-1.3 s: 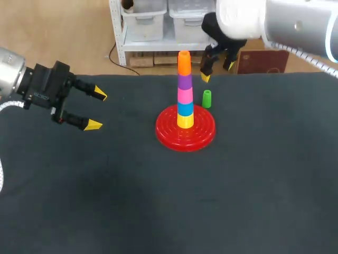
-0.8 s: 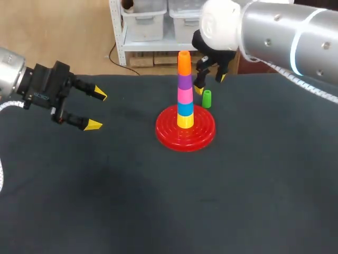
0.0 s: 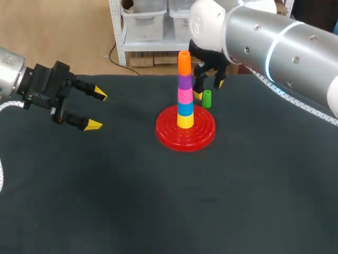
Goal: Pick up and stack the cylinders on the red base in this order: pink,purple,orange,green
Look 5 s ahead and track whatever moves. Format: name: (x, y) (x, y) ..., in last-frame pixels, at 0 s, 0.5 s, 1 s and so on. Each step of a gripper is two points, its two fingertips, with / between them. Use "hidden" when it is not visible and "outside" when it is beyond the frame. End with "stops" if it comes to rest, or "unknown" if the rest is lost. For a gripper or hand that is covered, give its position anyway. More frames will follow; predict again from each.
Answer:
green cylinder: (206, 99) (206, 99) (206, 99) (212, 66) (205, 32) (193, 23) (188, 31) (188, 40) (187, 45) (185, 46) (184, 47)
robot's right gripper: (199, 98)/(216, 87) (200, 97)/(213, 89) (203, 96)/(212, 91) (212, 76)/(217, 72) (203, 22)/(207, 15) (189, 16)/(193, 8) (181, 29)/(184, 22) (185, 36)/(188, 30) (185, 42)/(188, 36) (183, 43)/(185, 37) (176, 44)/(178, 38)

